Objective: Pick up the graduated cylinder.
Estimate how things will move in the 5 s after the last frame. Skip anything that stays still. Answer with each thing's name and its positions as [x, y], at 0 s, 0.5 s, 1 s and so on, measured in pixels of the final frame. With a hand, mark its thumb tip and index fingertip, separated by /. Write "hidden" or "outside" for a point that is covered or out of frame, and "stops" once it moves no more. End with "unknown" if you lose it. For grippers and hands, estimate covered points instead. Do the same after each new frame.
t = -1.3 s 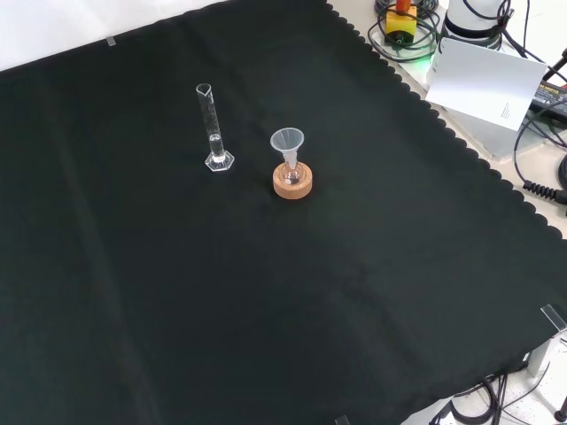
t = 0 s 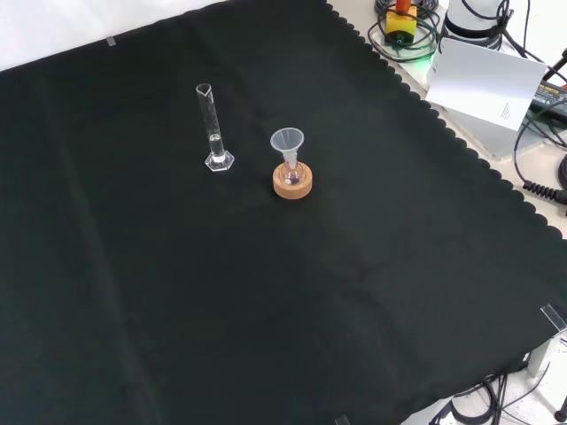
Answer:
five-fingered robot hand: outside outside outside [232, 44]/[176, 38] [227, 60]/[168, 51] [227, 73]/[167, 62] [229, 82]/[172, 72] [232, 97]/[176, 89] [234, 111]/[179, 106] [230, 120]/[176, 114] [230, 126]/[177, 121]

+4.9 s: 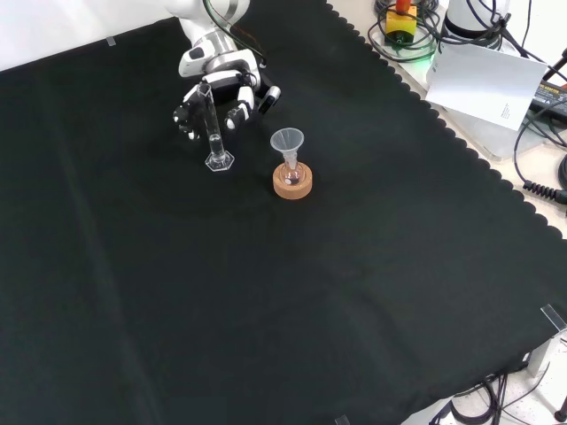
glass graduated cylinder: [213, 129] [213, 129] [213, 129] [213, 129] [213, 129] [213, 129] [215, 127] [216, 125] [213, 115] [212, 105] [220, 92]
five-fingered robot hand: [230, 125]/[176, 120] [229, 127]/[182, 125] [227, 129]/[186, 127] [226, 129]/[188, 127] [226, 131]/[190, 129] [224, 130]/[192, 127] [223, 129]/[197, 126] [224, 128]/[203, 126] [221, 120]/[201, 116] [223, 113]/[201, 109] [230, 102]/[205, 96]

